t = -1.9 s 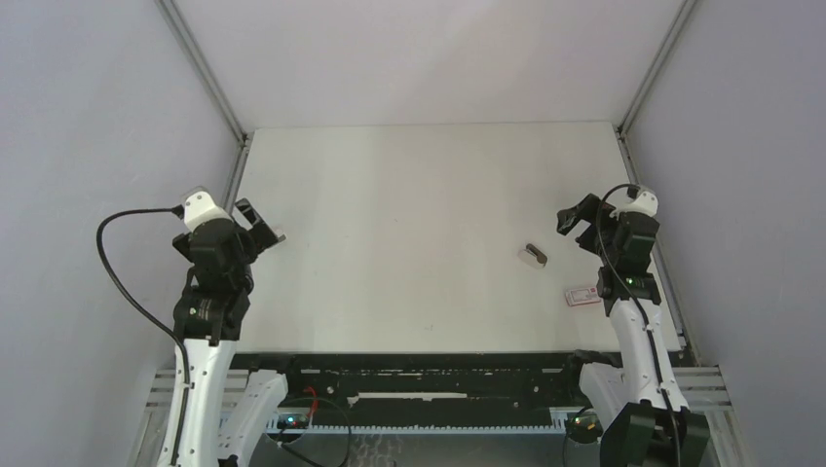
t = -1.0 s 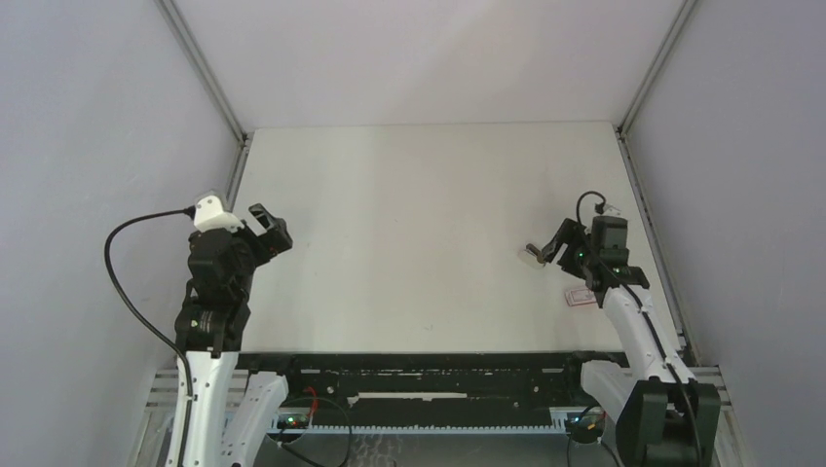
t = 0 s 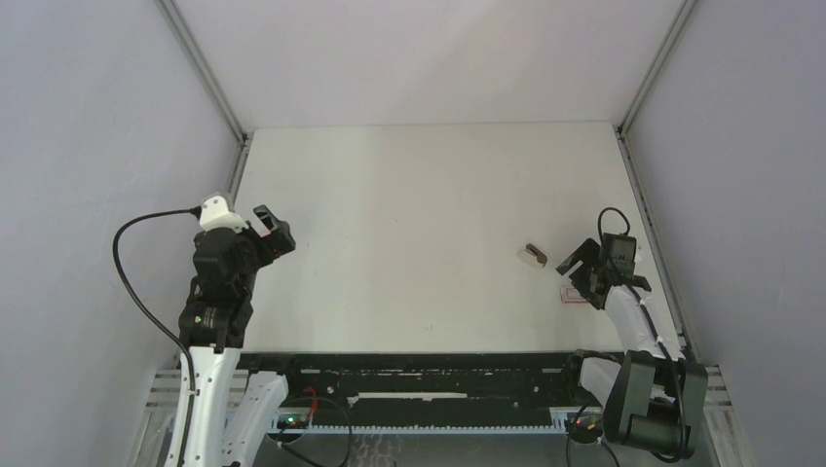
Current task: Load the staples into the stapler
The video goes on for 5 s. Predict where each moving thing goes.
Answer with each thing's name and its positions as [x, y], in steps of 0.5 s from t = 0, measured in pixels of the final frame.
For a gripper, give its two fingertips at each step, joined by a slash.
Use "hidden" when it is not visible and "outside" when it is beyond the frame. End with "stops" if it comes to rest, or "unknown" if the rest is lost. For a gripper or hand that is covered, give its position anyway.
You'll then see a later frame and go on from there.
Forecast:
red and white staple box sleeve: [577, 294] [548, 296] [530, 297] [530, 297] [528, 298] [510, 307] [497, 315] hidden hidden hidden hidden
robot's left gripper: [248, 240]/[285, 223] [264, 236]/[300, 223] [330, 226]/[365, 228] [326, 209]/[362, 216] [326, 209]/[361, 216] [366, 243]/[398, 251] [448, 277]/[477, 300] [487, 294]/[510, 318] [487, 305]/[504, 323] [492, 306]/[508, 324] [493, 309]/[506, 325]
robot's right gripper: [560, 270]/[582, 292] [518, 277]/[540, 295] [525, 257]/[553, 272] [536, 280]/[559, 299] [532, 280]/[548, 292] [505, 290]/[515, 295] [521, 269]/[538, 280] [530, 264]/[550, 276] stops

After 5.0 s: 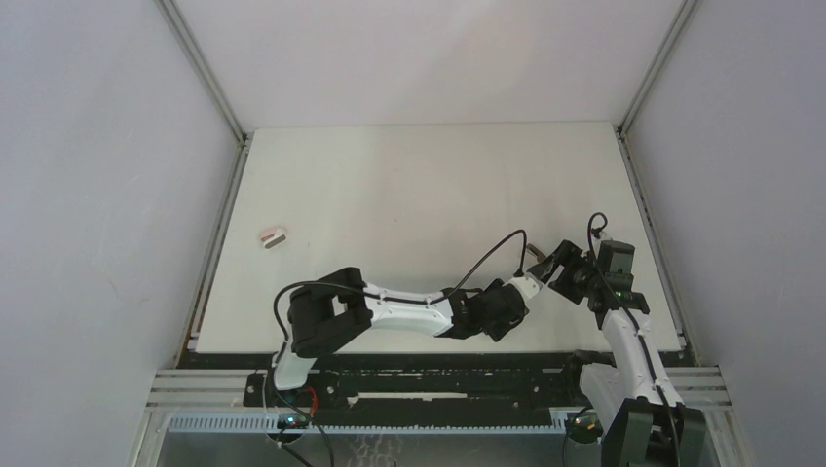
robot's left gripper: [493, 309]/[506, 324] [479, 310]/[490, 321] [463, 310]/[472, 321] [465, 310]/[474, 321] [465, 310]/[475, 321] [466, 310]/[475, 321] [465, 311]/[474, 322] [457, 314]/[466, 324] [448, 301]/[469, 326] [398, 237]/[432, 251] [257, 255]/[282, 229]
robot's right gripper: [530, 270]/[549, 282] [515, 274]/[534, 285] [489, 296]/[500, 300] [483, 304]/[490, 306] [484, 304]/[487, 306] [481, 305]/[483, 306] [483, 305]/[483, 305] [503, 295]/[504, 296] [509, 289]/[521, 295] [519, 263]/[539, 269] [502, 249]/[525, 251]

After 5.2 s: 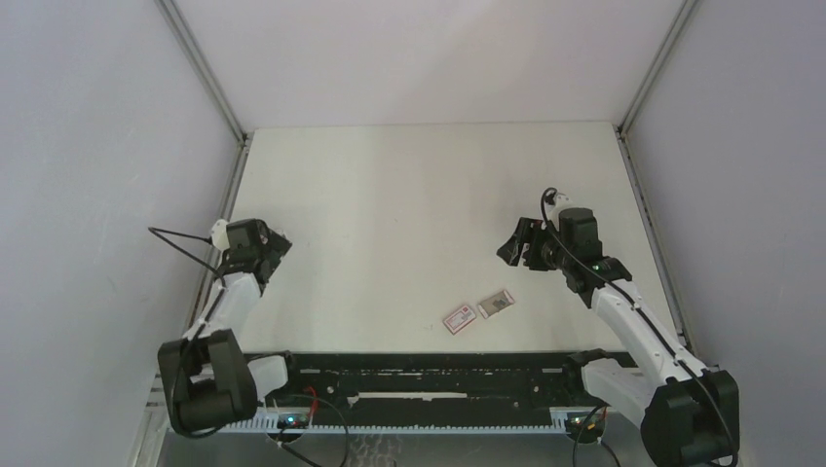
pink and white mini stapler: hidden [272, 237] [272, 237] [272, 237] [274, 236] [321, 240] [381, 247] [441, 254] [447, 257] [450, 261] [453, 264]
robot's left gripper: [261, 274]/[281, 246] [267, 252]/[281, 231] [263, 231]/[277, 211] [262, 238]/[277, 222] [271, 238]/[285, 225] [272, 234]/[281, 226] [393, 233]/[404, 234] [443, 259]/[452, 264] [445, 262]/[455, 267] [436, 259]/[458, 270] [385, 230]/[408, 231]
robot's right gripper: [499, 251]/[522, 254] [499, 250]/[523, 252] [502, 249]/[526, 251] [502, 250]/[526, 252] [503, 249]/[526, 251] [503, 248]/[526, 250] [477, 252]/[497, 253] [454, 251]/[472, 252] [448, 252]/[464, 253] [449, 255]/[453, 255] [457, 260]/[462, 257]

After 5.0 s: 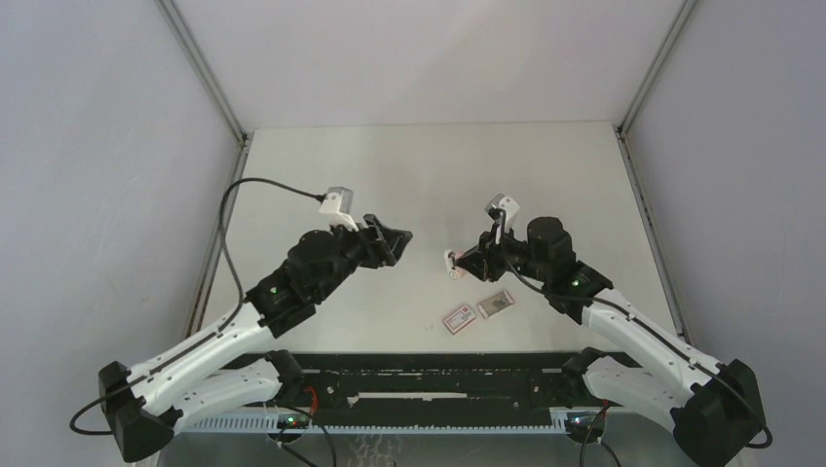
pink and white mini stapler: [453, 264] [448, 273] [447, 274] [447, 275] [447, 275] [445, 271] [431, 262] [410, 253] [389, 233] [379, 222] [387, 227]
robot's left gripper: [388, 232]/[411, 233] [418, 266]/[436, 267] [425, 266]/[437, 266] [430, 266]/[436, 266] [437, 268]/[437, 268] [431, 263]/[431, 263] [403, 253]/[403, 253] [388, 248]/[388, 248] [369, 235]/[369, 235] [355, 227]/[355, 227] [366, 228]/[366, 228]
robot's right gripper: [457, 261]/[461, 257] [447, 271]/[451, 265] [445, 274]/[447, 267] [445, 276]/[448, 270] [446, 276]/[449, 270] [452, 273]/[456, 266] [466, 265]/[476, 254] [468, 252]/[488, 244] [475, 247]/[495, 246] [493, 241]/[514, 243] [498, 244]/[519, 246]

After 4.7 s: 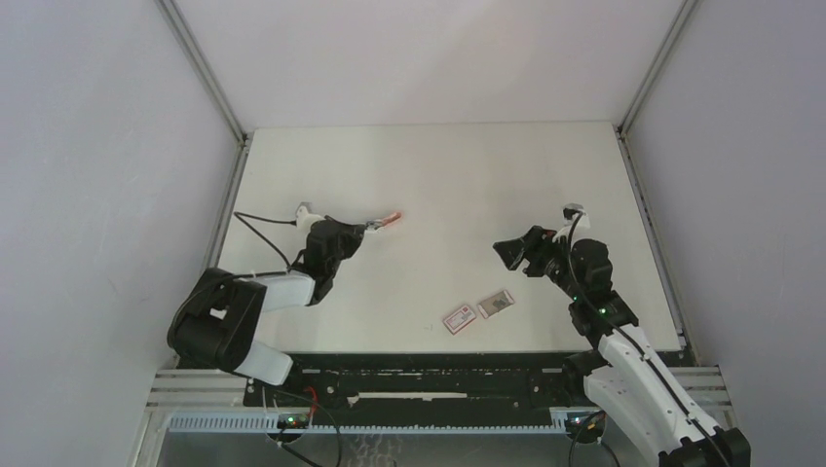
brown and cream mini stapler: hidden hidden hidden hidden [533, 255] [533, 255] [533, 255] [524, 253] [512, 250] [482, 248] [441, 246]
robot's left gripper: [362, 226]/[362, 226] [368, 232]/[368, 232] [364, 237]/[369, 232] [350, 245]/[357, 237] [314, 223]/[341, 207] [310, 223]/[344, 217] [303, 225]/[339, 219] [299, 224]/[335, 217] [302, 224]/[337, 217] [350, 239]/[377, 236] [404, 248]/[428, 248]
robot's right gripper: [497, 243]/[517, 245] [498, 246]/[520, 248] [505, 245]/[529, 248] [512, 244]/[536, 248] [538, 250]/[560, 262] [529, 235]/[550, 240] [534, 250]/[547, 252] [535, 249]/[542, 250] [536, 247]/[537, 247] [494, 244]/[495, 244] [447, 242]/[447, 242]

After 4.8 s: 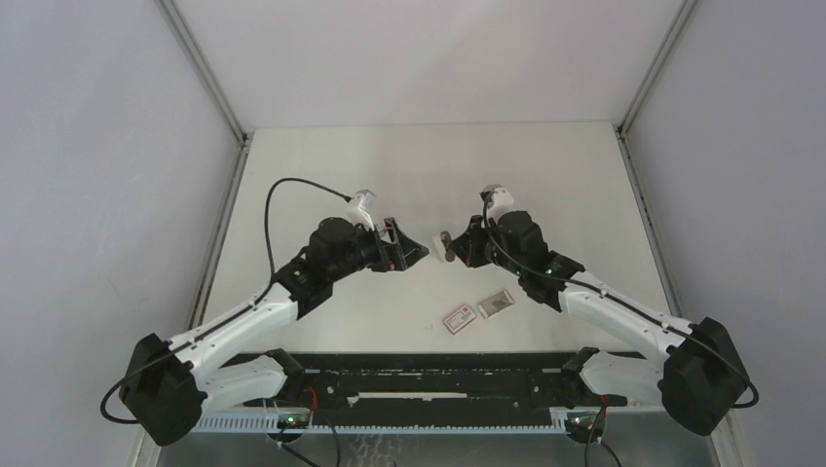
brown and cream mini stapler: [443, 246] [436, 244] [431, 246] [427, 248] [424, 265] [421, 277] [416, 279] [417, 276] [431, 264] [446, 249] [444, 236]
robot's left gripper: [402, 249]/[426, 249] [412, 248]/[431, 247] [418, 248]/[430, 248] [424, 248]/[428, 249] [420, 263]/[425, 268] [417, 273]/[421, 279] [414, 274]/[419, 280] [408, 276]/[412, 283] [412, 262]/[417, 269] [405, 256]/[417, 271] [332, 217]/[369, 225]
robot's right gripper: [451, 244]/[452, 243] [442, 239]/[442, 239] [437, 244]/[437, 244] [434, 248]/[436, 247] [454, 245]/[469, 243] [433, 275]/[441, 274] [426, 272]/[431, 273] [423, 273]/[423, 273] [450, 255]/[450, 255] [470, 248]/[470, 248] [474, 239]/[475, 240]

